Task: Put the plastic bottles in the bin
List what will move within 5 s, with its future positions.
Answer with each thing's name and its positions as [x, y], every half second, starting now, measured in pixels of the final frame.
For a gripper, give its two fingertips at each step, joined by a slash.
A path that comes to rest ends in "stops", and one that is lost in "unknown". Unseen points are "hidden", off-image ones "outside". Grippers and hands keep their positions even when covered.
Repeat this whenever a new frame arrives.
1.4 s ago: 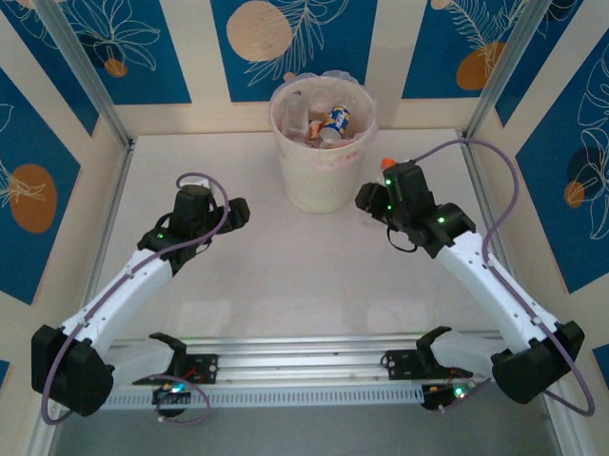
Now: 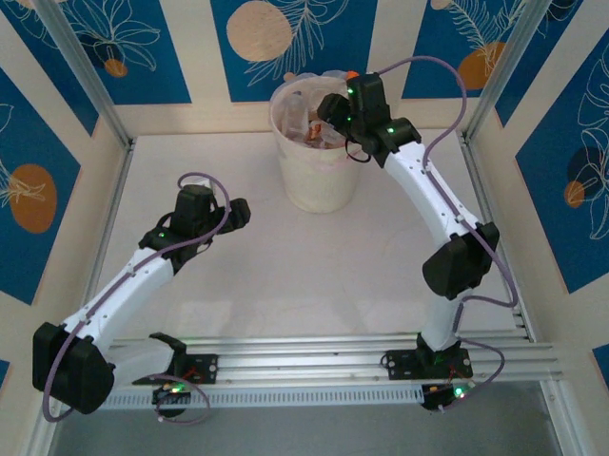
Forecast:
clear bottle with orange cap: [346, 106] hidden hidden hidden hidden [357, 117] stops
robot's left gripper: [210, 216]/[243, 207] [210, 216]/[243, 207] [210, 216]/[243, 207] [211, 217]/[243, 208] [210, 217]/[242, 208] [196, 214]/[230, 205] [168, 230]/[206, 222] [156, 243]/[194, 235] [155, 241]/[191, 235] [164, 235]/[199, 231] [169, 226]/[203, 223]
robot's right gripper: [327, 107]/[345, 118] [322, 106]/[346, 121] [317, 108]/[344, 121] [327, 103]/[357, 114] [332, 108]/[364, 115] [355, 152]/[395, 156] [394, 211]/[432, 217] [399, 217]/[435, 224] [389, 216]/[423, 218] [385, 212]/[418, 212] [382, 211]/[414, 209]

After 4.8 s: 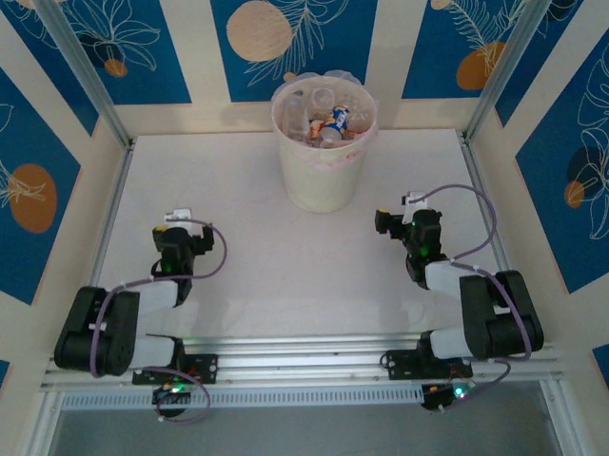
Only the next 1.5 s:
robot's left gripper: [167, 227]/[202, 224] [176, 221]/[209, 221] stops

